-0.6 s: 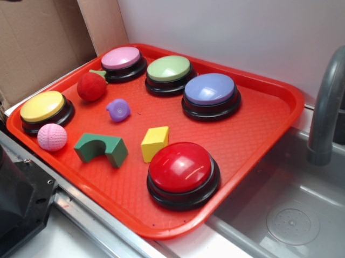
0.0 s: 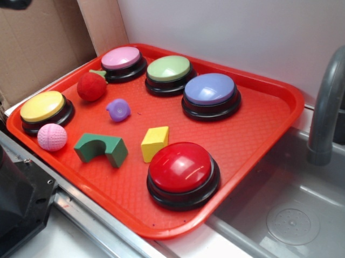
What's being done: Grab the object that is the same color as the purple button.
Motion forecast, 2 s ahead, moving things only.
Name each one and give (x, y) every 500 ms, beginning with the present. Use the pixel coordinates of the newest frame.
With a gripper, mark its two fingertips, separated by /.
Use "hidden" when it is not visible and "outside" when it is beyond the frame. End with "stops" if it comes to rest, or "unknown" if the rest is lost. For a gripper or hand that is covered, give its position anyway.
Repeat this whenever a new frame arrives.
robot's right gripper: outside/(19, 7) (30, 47)/(67, 46) (73, 88)/(114, 88) (101, 109)/(138, 108) (106, 113)/(138, 111)

